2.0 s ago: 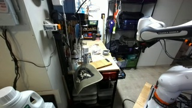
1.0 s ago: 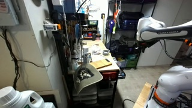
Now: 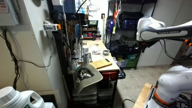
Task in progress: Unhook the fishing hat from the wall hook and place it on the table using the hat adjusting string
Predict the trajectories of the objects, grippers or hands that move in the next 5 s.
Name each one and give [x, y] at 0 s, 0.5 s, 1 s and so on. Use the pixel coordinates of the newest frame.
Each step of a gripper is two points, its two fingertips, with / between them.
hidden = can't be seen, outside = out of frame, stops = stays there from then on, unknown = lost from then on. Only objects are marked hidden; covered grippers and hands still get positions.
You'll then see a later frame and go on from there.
gripper: [143, 53]/[137, 56] [143, 53]/[137, 56] [143, 53]/[137, 56] [143, 53]/[137, 56] [143, 53]/[137, 56] [143, 53]/[137, 56] [143, 53]/[137, 56] [143, 53]/[137, 56] [142, 52]/[136, 56] [127, 47]/[122, 52] [114, 47]/[111, 52]

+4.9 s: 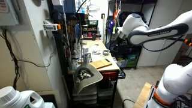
gripper: [117, 46]/[114, 51] [110, 48]/[107, 53] [108, 49]/[105, 54] [105, 49]/[101, 55] [99, 47]/[92, 51] [97, 45]/[89, 49] [94, 43]/[86, 47] [91, 40]/[83, 44] [87, 38]/[80, 41] [83, 39]/[80, 40] [81, 40]/[80, 40]

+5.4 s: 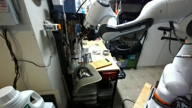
olive fishing hat with string: [85, 76] [85, 75] [88, 75] [93, 75] [99, 73] [100, 71] [101, 68] [102, 64] [105, 60] [108, 60] [111, 59]
gripper: [81, 38]/[80, 39] [82, 36]/[80, 36] [84, 39]/[83, 39] [91, 39]/[90, 39] [98, 36]/[97, 37] [100, 36]/[98, 36] [97, 31]/[96, 32] [102, 27]/[101, 28] [105, 26]/[105, 27] [109, 26]/[108, 27] [113, 27]/[112, 28]

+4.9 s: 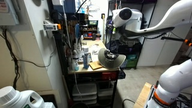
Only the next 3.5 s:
olive fishing hat with string: [111, 59] [111, 60] [108, 61] [107, 63] stops
gripper: [113, 26]/[112, 27] [111, 28]/[110, 29] [109, 28]/[108, 29] [112, 31]/[108, 35] [113, 35]/[107, 40] [115, 41]/[109, 45] [117, 44]/[110, 48] [119, 44]/[112, 48]

